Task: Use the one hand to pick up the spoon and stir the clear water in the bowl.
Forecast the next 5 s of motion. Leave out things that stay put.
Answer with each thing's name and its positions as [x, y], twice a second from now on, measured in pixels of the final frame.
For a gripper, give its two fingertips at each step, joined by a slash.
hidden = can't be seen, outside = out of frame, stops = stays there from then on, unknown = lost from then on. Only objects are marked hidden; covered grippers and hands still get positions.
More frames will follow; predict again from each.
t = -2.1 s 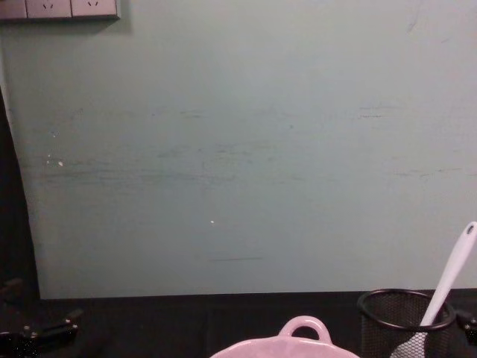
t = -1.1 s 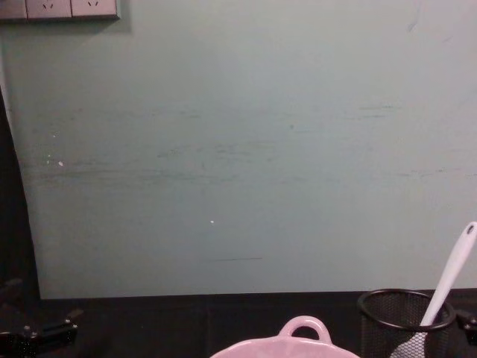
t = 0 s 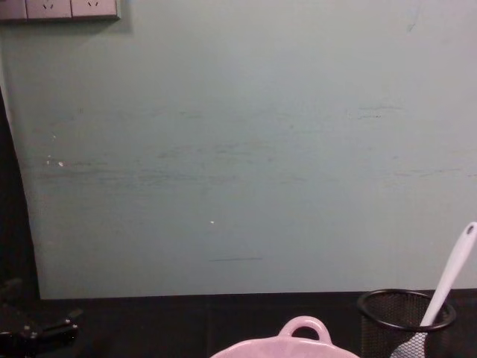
white silicone spatula: [437, 302] [437, 302] [437, 302] [436, 300] [436, 298] [434, 289] [430, 253] [424, 230] [419, 206] [406, 202] [343, 219]
robot's right gripper: outside outside [457, 245]/outside [445, 230]/[472, 256] [448, 235]/[460, 246] [454, 222]/[459, 225] [439, 158]/[445, 158] [422, 111]/[428, 110] [424, 114]/[430, 113] [423, 112]/[429, 112] [339, 122]/[344, 122]

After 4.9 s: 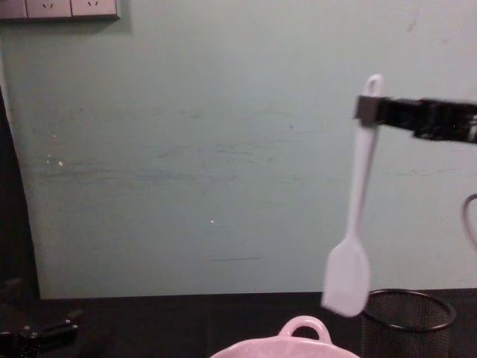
white silicone spatula: [356, 203] [288, 285] [275, 293] [303, 291] [312, 301] [278, 307] [292, 302] [319, 295] [291, 310] [272, 308] [305, 300]
robot's right gripper: [361, 108]/[366, 108] [285, 205]/[291, 203] [260, 230]/[266, 228] [306, 214]/[312, 212] [315, 227]/[321, 225] [274, 236]/[281, 233] [273, 228]/[280, 226] [323, 215]/[330, 213] [288, 239]/[295, 236] [264, 239]/[270, 237] [312, 222]/[318, 220]

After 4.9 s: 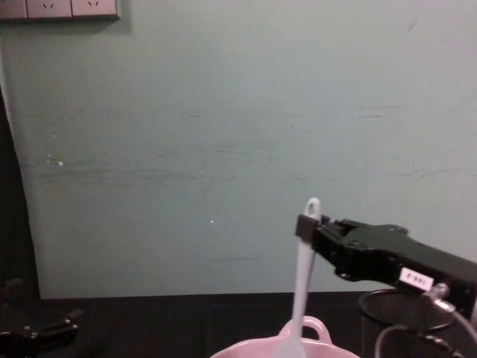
white silicone spatula: [300, 299] [325, 302] [282, 310] [267, 308] [300, 303] [282, 306] [265, 310] [277, 309] [308, 305] [291, 311] [282, 307]
robot's right gripper: [301, 223]/[307, 221] [325, 228]/[331, 225] [273, 240]/[280, 236] [265, 235]/[272, 232] [314, 228]/[320, 225] [301, 235]/[308, 231] [255, 247]/[262, 243] [285, 234]/[291, 232] [321, 227]/[328, 224] [283, 241]/[290, 238] [261, 240]/[268, 237]

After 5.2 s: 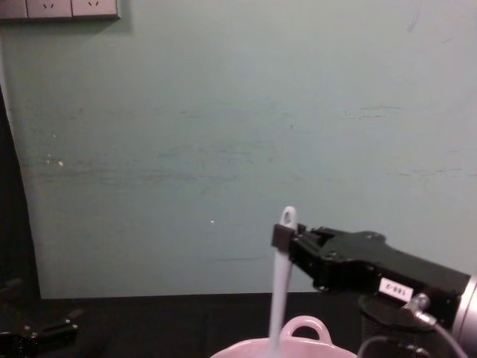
white silicone spatula: [279, 305] [314, 301] [290, 313] [257, 314] [285, 307] [279, 312] [262, 320] [285, 283] [309, 246] [345, 217] [389, 194]
robot's right gripper: [281, 231]/[288, 228] [319, 223]/[325, 221] [292, 244]/[299, 240] [242, 247]/[249, 243] [287, 235]/[293, 233] [319, 231]/[326, 228] [258, 254]/[265, 250] [240, 233]/[247, 230] [294, 153]/[301, 151] [368, 117]/[375, 116] [405, 106]/[412, 105]

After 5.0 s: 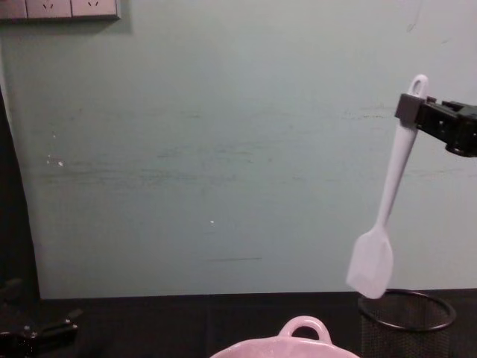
white silicone spatula: [389, 194] [406, 210] [401, 255] [398, 284] [403, 291] [411, 295] [420, 302] stops
robot's right gripper: [405, 106]/[412, 105] [412, 122]/[417, 121] [396, 172]/[401, 171] [402, 205]/[407, 205] [404, 218]/[409, 219] [411, 237]/[422, 239] [421, 280]/[449, 284] [442, 270]/outside [470, 259]/outside [471, 314]/outside [473, 315]/outside

